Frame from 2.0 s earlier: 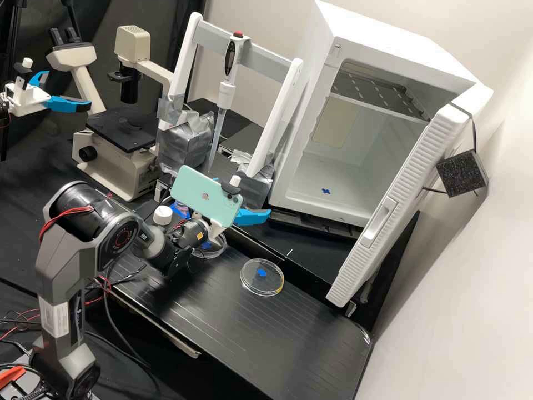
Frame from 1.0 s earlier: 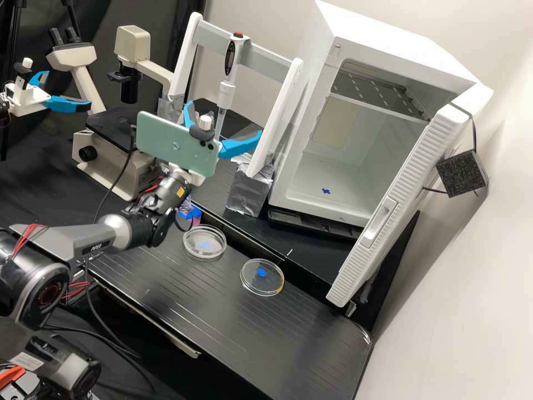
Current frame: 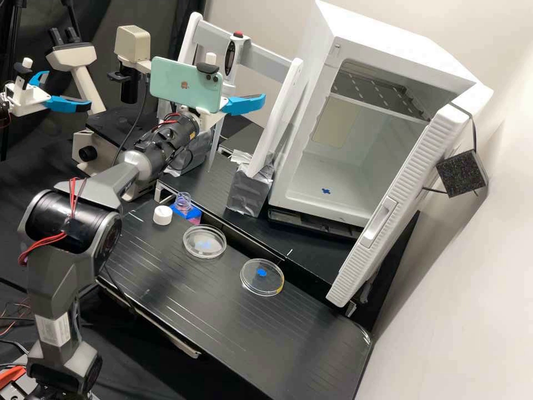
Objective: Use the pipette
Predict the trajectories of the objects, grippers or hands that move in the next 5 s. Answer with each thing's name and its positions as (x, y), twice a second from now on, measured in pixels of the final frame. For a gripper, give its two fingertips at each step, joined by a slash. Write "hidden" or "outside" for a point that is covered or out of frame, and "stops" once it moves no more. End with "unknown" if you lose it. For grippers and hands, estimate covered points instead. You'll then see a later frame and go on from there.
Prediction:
white pipette with red button: (226, 95) (226, 95) (226, 95) (225, 95) (223, 94) (222, 94) (225, 90) (230, 86) (232, 83) (231, 83) (223, 88)
robot's right gripper: (244, 89)/(228, 84) (244, 90)/(229, 85) (242, 86)/(227, 81) (238, 85)/(223, 81) (234, 84)/(219, 80) (234, 84)/(219, 80) (236, 84)/(221, 79) (243, 77)/(228, 71) (252, 75)/(237, 68) (249, 74)/(234, 67) (240, 77)/(225, 71)

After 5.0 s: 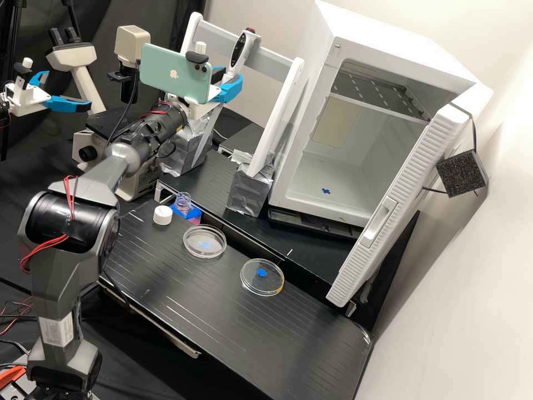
robot's right gripper: (240, 77)/(225, 71) (250, 91)/(200, 73) (252, 92)/(203, 75) (255, 90)/(206, 72) (252, 88)/(203, 73) (251, 92)/(202, 77) (251, 100)/(203, 84) (235, 96)/(221, 91) (235, 96)/(221, 91) (237, 90)/(223, 85) (237, 90)/(223, 85)

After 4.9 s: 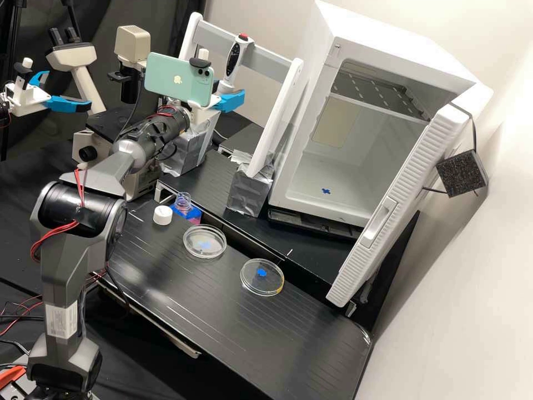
white pipette with red button: (222, 95) (222, 95) (223, 95) (227, 93) (239, 87) (238, 95) (223, 107) (210, 119) (203, 137) (196, 153) (195, 154)
robot's right gripper: (237, 90)/(223, 85) (235, 90)/(220, 86) (235, 91)/(221, 86) (238, 91)/(224, 85) (250, 81)/(236, 74) (252, 94)/(238, 86) (236, 109)/(222, 99) (222, 119)/(209, 111) (219, 130)/(205, 123) (207, 155)/(194, 148) (204, 160)/(191, 153)

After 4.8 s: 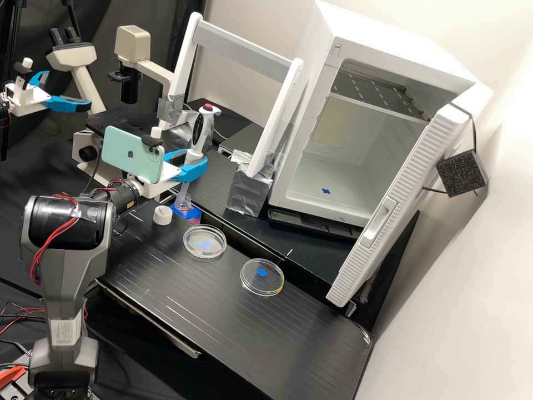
white pipette with red button: (192, 160) (198, 146) (204, 132) (212, 125) (232, 144) (223, 122) (214, 101) (212, 82) (221, 67) (220, 76) (222, 83)
robot's right gripper: (203, 160)/(190, 153) (207, 152)/(194, 145) (214, 130)/(200, 122) (223, 119)/(209, 110) (242, 145)/(227, 134) (231, 149)/(215, 139) (230, 124)/(214, 115) (216, 78)/(199, 74) (233, 64)/(217, 60) (230, 76)/(214, 72) (233, 77)/(217, 73)

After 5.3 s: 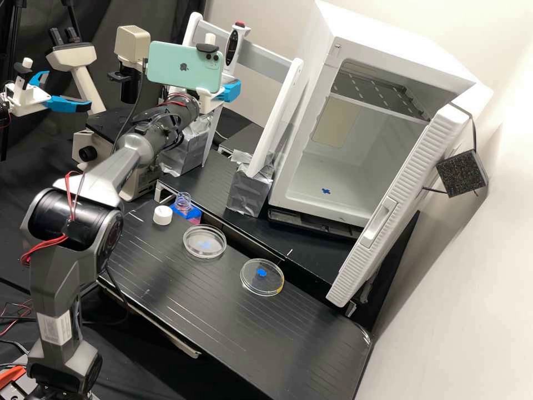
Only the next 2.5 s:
white pipette with red button: (224, 87) (225, 91) (226, 95) stops
robot's right gripper: (236, 80)/(220, 76) (240, 89)/(225, 85) (238, 90)/(223, 86) (254, 97)/(203, 82) (253, 112)/(203, 94) (274, 137)/(226, 110)

